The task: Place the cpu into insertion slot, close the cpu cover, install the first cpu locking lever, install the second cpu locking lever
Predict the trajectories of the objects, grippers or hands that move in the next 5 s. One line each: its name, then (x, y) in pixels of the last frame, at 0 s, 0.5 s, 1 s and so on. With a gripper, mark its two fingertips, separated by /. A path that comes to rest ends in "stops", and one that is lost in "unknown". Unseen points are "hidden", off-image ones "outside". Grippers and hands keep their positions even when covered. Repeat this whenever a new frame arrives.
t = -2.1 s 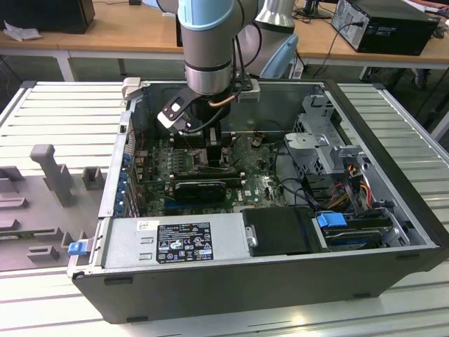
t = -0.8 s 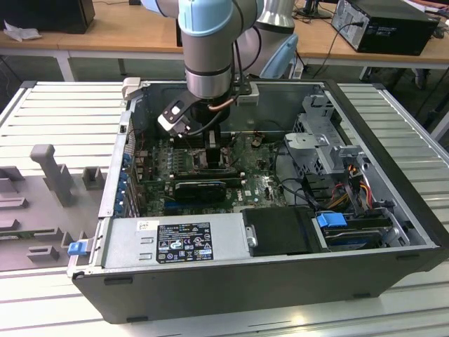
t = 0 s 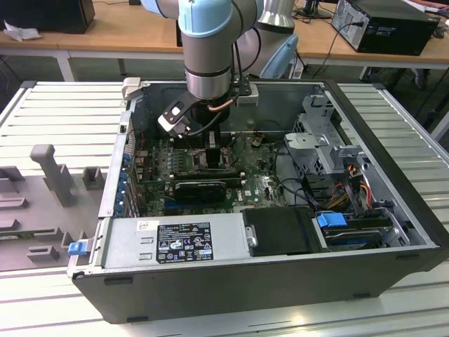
gripper: (213, 168)/(212, 154) (213, 168)/(212, 152) (213, 168)/(212, 151) (213, 164)/(212, 149) (213, 162)/(213, 154) (213, 158)/(213, 158) (213, 157)/(213, 157) (213, 156)/(213, 156) (216, 156)/(216, 156) stops

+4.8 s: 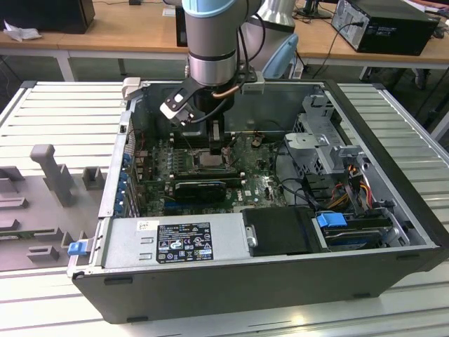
gripper: (216, 154)/(216, 154) (216, 151)/(216, 151) (216, 150)/(216, 150) (219, 150)/(219, 150) (221, 150)/(221, 150) (222, 149)/(222, 148) (222, 147)/(222, 147) (222, 145)/(222, 145) (222, 144)/(222, 144) stops

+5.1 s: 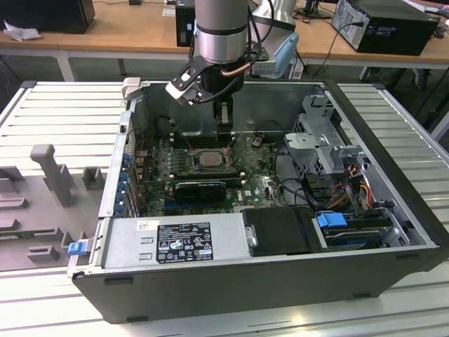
gripper: (223, 141)/(223, 141) (224, 141)/(224, 141) (224, 142)/(224, 141) (226, 142)/(226, 141) (227, 141)/(227, 140) (233, 138)/(233, 138) (234, 137)/(234, 136) (238, 137)/(238, 136) (243, 137)/(243, 137) (250, 139)/(250, 139) (254, 140)/(254, 140)

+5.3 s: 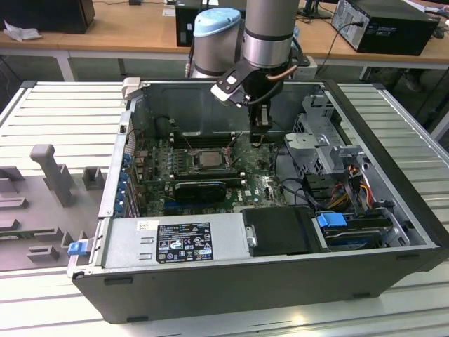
gripper: (254, 142)/(254, 142) (252, 144)/(252, 144) (250, 144)/(249, 144) (248, 144)/(248, 144) (247, 144)/(247, 144) (246, 144)/(246, 144) (245, 144)/(245, 144) stops

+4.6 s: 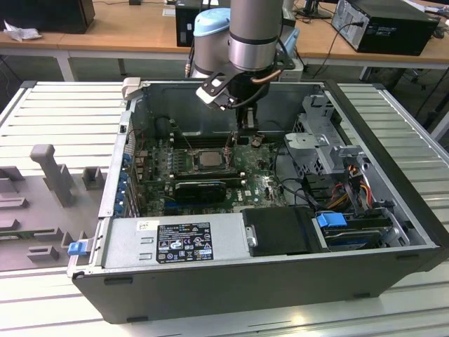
metal cpu cover: (229, 146) (228, 146) (228, 146) (228, 146) (227, 146) (217, 154) (210, 159) stops
gripper: (242, 144)/(242, 144) (242, 144)/(242, 144) (241, 144)/(241, 144) (240, 144)/(240, 144) (238, 144)/(238, 144) (235, 144)/(235, 144) (234, 144)/(234, 144) (233, 146)/(233, 145) (231, 148)/(231, 148) (229, 148)/(229, 148) (228, 148)/(228, 148)

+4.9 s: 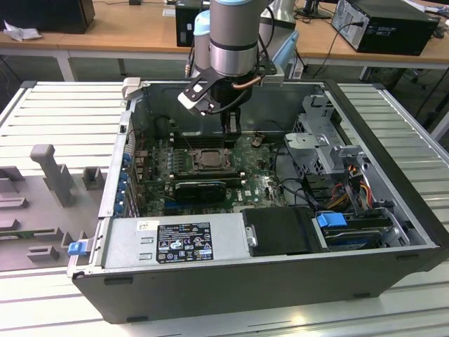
gripper: (228, 148)/(228, 148) (226, 148)/(226, 148) (224, 148)/(224, 148) (220, 149)/(220, 149) (217, 149)/(217, 149) (215, 149)/(215, 149) (215, 149)/(215, 149) (215, 148)/(215, 148) (215, 145)/(215, 145) (215, 138)/(215, 138) (215, 137)/(215, 137)

